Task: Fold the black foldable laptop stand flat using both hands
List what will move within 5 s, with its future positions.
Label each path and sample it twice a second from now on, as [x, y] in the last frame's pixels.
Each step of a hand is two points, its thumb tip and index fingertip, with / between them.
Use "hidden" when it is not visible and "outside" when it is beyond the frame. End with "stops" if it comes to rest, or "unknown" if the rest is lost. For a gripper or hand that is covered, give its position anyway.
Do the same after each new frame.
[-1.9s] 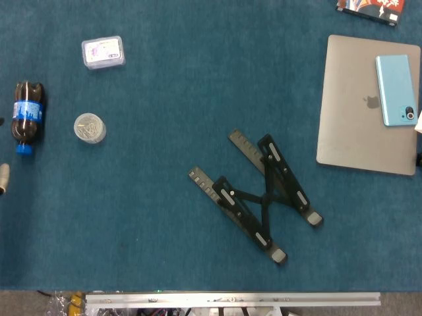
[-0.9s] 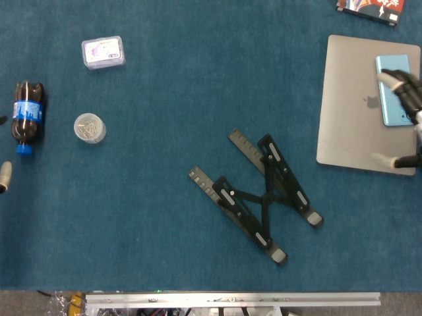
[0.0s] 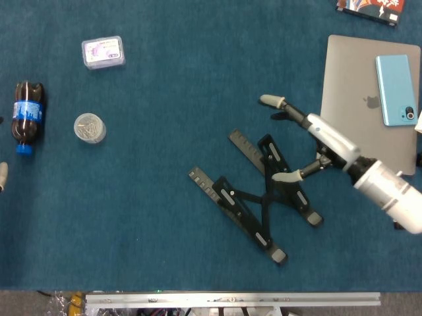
black foldable laptop stand: [257, 194] [257, 194] [261, 196] [267, 199] [270, 202] stops
left robot hand: [4, 163]/[3, 118] [2, 164]/[1, 119] [2, 165]/[1, 120] [7, 166]/[6, 121] [10, 167]/[10, 123] [9, 168]/[8, 124] [11, 169]/[11, 124] stops
right robot hand: [272, 177]/[260, 98] [264, 183]/[247, 112] [273, 192]/[253, 124] [296, 213]/[273, 145] [309, 231]/[284, 163] [314, 239]/[289, 167] [316, 240]/[293, 165] [319, 243]/[296, 165] [320, 244]/[297, 166] [312, 237]/[290, 160] [313, 243]/[292, 168]

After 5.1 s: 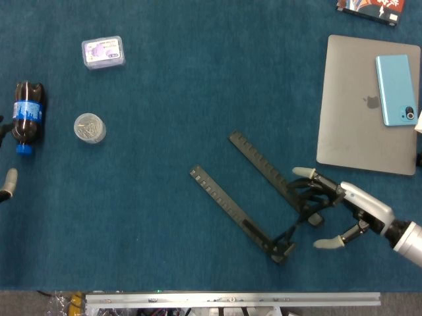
black foldable laptop stand: [272, 204] [273, 206] [274, 206] [274, 206] [274, 206] [274, 206] [274, 206] [274, 206] [273, 205] [269, 201] [264, 197]
left robot hand: [14, 169]/[15, 126] [17, 168]/[18, 124] [23, 172]/[30, 129] [61, 191]/[76, 150] [86, 211]/[107, 171] [116, 239]/[139, 201] [130, 263]/[156, 227] [131, 269]/[159, 236] [129, 267]/[157, 234] [126, 265]/[153, 231] [125, 263]/[153, 229]
right robot hand: [314, 245]/[293, 171] [321, 242]/[302, 169] [318, 237]/[299, 161] [317, 226]/[298, 142] [323, 218]/[308, 128] [328, 215]/[314, 126] [327, 218]/[312, 130] [326, 223]/[307, 137] [312, 224]/[294, 157] [289, 199]/[285, 186] [273, 172]/[276, 164]

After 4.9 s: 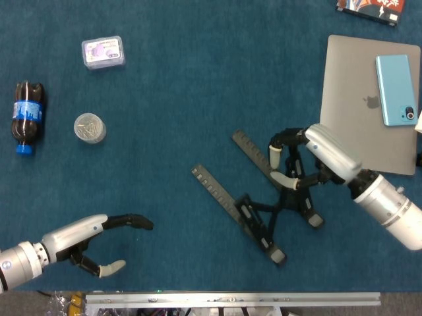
left robot hand: [125, 262]/[152, 228] [127, 265]/[154, 232] [158, 254]/[186, 221] [173, 226]/[196, 190] [188, 222]/[210, 190] [198, 217]/[219, 186] [207, 211]/[226, 182] [219, 208]/[236, 183] [228, 206]/[244, 184] [231, 209]/[247, 190] [228, 214]/[242, 195]
right robot hand: [271, 174]/[274, 167] [280, 166]/[284, 149] [299, 165]/[297, 139] [302, 178]/[288, 124] [292, 190]/[274, 139] [294, 205]/[274, 155] [300, 216]/[278, 163] [301, 213]/[281, 160] [302, 208]/[282, 155] [303, 206]/[283, 152] [302, 203]/[283, 149]

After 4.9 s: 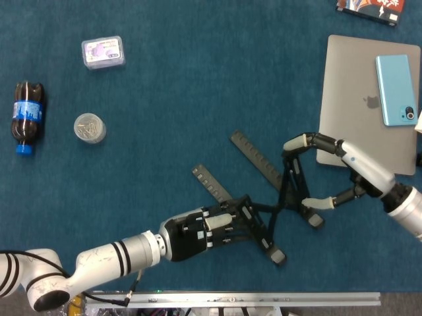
black foldable laptop stand: [264, 197] [261, 196] [255, 195] stops
left robot hand: [232, 217]/[247, 199] [213, 201]/[226, 178] [191, 182]/[203, 151] [178, 182]/[192, 138] [164, 187]/[186, 140] [149, 190]/[179, 147] [140, 195]/[177, 157] [153, 206]/[191, 170] [174, 209]/[213, 176] [189, 209]/[231, 179] [200, 202]/[239, 170]
right robot hand: [302, 202]/[284, 148] [300, 207]/[280, 153] [303, 200]/[284, 145] [306, 196]/[289, 141] [311, 193]/[292, 142] [317, 188]/[291, 138] [322, 183]/[289, 134] [325, 182]/[286, 142] [330, 181]/[289, 144] [332, 180]/[293, 140] [307, 184]/[266, 160]

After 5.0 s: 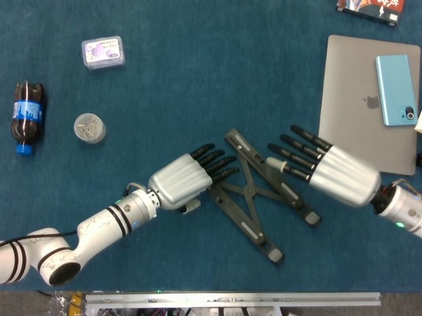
black foldable laptop stand: [253, 194] [253, 194] [253, 194] [252, 195] [250, 196] [240, 198] [235, 199] [232, 199] [228, 195] stops
left robot hand: [200, 202]/[239, 170] [197, 197]/[233, 162] [199, 202]/[234, 167] [199, 202]/[233, 166] [199, 201]/[232, 165] [197, 202]/[228, 165] [198, 203]/[225, 165] [200, 206]/[221, 166] [198, 201]/[218, 162] [183, 185]/[212, 144] [151, 154]/[175, 105]
right robot hand: [307, 184]/[266, 160] [297, 196]/[258, 170] [295, 195]/[256, 169] [286, 194]/[247, 167] [276, 194]/[238, 167] [267, 198]/[228, 170] [261, 198]/[222, 170] [257, 196]/[218, 169] [254, 194]/[214, 167] [263, 188]/[218, 159] [272, 182]/[231, 145]

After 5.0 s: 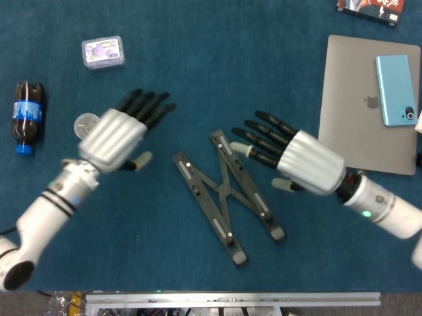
black foldable laptop stand: [227, 195] [227, 195] [227, 195] [227, 195] [226, 195] [224, 197] [221, 199] stops
left robot hand: [151, 154]/[175, 105] [119, 147]/[136, 95] [97, 142]/[109, 88] [91, 140]/[100, 84] [84, 137]/[90, 80] [83, 135]/[87, 77] [83, 135]/[87, 77] [83, 136]/[86, 78] [85, 137]/[89, 79] stops
right robot hand: [272, 182]/[231, 145] [277, 192]/[222, 167] [276, 198]/[216, 186] [266, 201]/[209, 199] [256, 206]/[198, 206] [253, 207]/[195, 208] [249, 209]/[191, 210] [247, 210]/[190, 211] [247, 209]/[190, 210] stops

